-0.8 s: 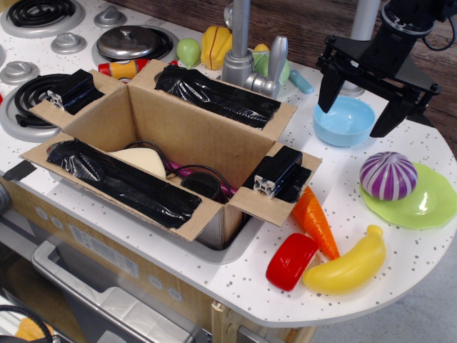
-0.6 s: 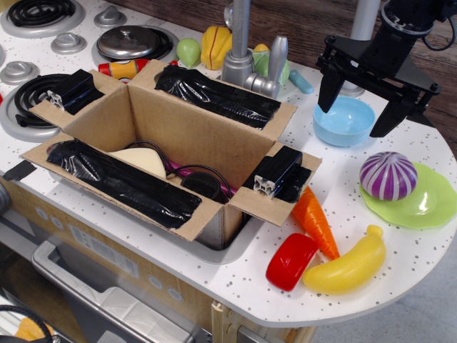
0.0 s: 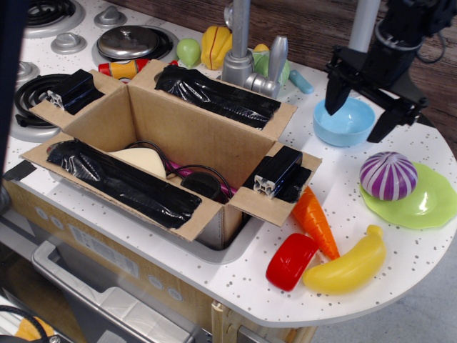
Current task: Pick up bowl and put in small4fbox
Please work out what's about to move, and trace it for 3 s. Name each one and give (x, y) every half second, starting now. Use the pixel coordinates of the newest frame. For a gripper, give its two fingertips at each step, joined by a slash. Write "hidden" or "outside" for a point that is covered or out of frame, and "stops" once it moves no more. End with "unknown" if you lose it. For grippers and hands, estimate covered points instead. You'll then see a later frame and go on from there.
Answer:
light blue bowl: (344, 121) (342, 121) (331, 121) (320, 121) (324, 105) (305, 86) (241, 76)
black robot gripper: (330, 114)/(371, 141) (329, 117)/(365, 141) (329, 125)/(352, 144) (329, 133)/(340, 147) (340, 120)/(347, 133) (324, 104)/(330, 117) (263, 93)/(268, 108)

